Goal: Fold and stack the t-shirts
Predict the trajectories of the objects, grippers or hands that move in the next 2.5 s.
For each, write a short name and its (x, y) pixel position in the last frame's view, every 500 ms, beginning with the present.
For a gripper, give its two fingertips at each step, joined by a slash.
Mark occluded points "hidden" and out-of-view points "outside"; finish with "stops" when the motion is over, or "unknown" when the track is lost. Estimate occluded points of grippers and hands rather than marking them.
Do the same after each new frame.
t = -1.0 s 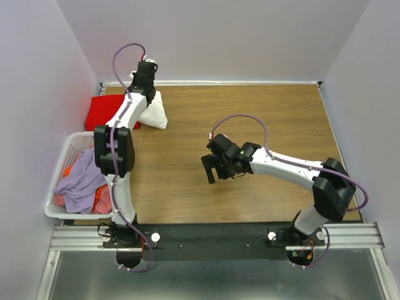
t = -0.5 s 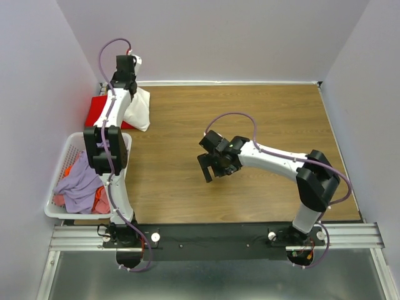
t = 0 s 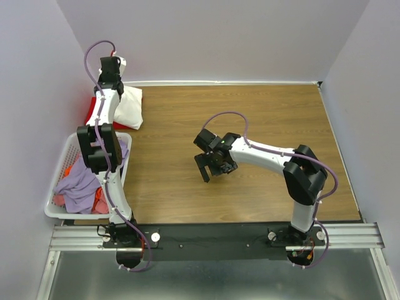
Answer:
folded white t-shirt: (123, 108) (115, 109) (111, 109) stops
robot's left gripper: (101, 90)/(101, 90) (93, 97)/(93, 97) (82, 91)/(98, 95) (116, 58)/(136, 56) (90, 111)/(114, 104) (73, 147)/(97, 135)
robot's right gripper: (208, 180)/(226, 173) (206, 181)/(224, 173) (206, 179)/(224, 171) (242, 138)/(262, 140) (295, 125)/(318, 134) (311, 138)/(334, 149)

